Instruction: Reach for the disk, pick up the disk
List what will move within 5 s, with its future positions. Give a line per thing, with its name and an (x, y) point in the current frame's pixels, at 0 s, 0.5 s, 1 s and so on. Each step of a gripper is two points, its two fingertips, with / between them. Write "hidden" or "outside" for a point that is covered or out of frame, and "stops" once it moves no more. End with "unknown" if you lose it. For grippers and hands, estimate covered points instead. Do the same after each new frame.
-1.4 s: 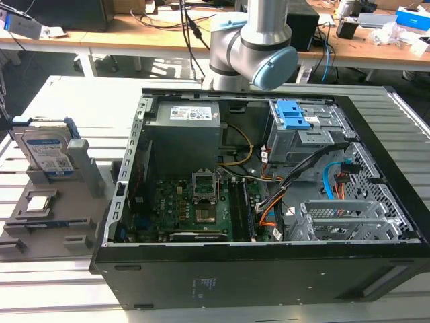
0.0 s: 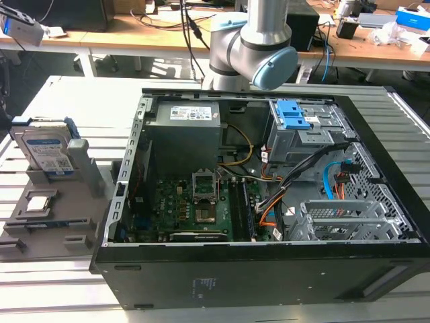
gripper: (1, 127)/(1, 128) (0, 128)/(0, 128) (3, 128)/(3, 128) (7, 128)/(7, 128) (9, 125)/(9, 125) (11, 123)/(11, 123) (14, 123)/(13, 123) (17, 118)/(10, 128) (19, 114)/(7, 131) (23, 109)/(11, 126) (27, 104)/(15, 120)

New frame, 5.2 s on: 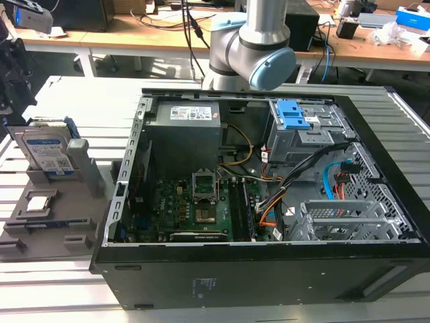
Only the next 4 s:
gripper: (28, 105)/(16, 121) (29, 108)/(18, 125) (26, 109)/(15, 126) (27, 111)/(16, 128) (28, 116)/(17, 132) (30, 120)/(20, 136) (31, 122)/(21, 139) (32, 124)/(22, 140) (34, 126)/(23, 142)

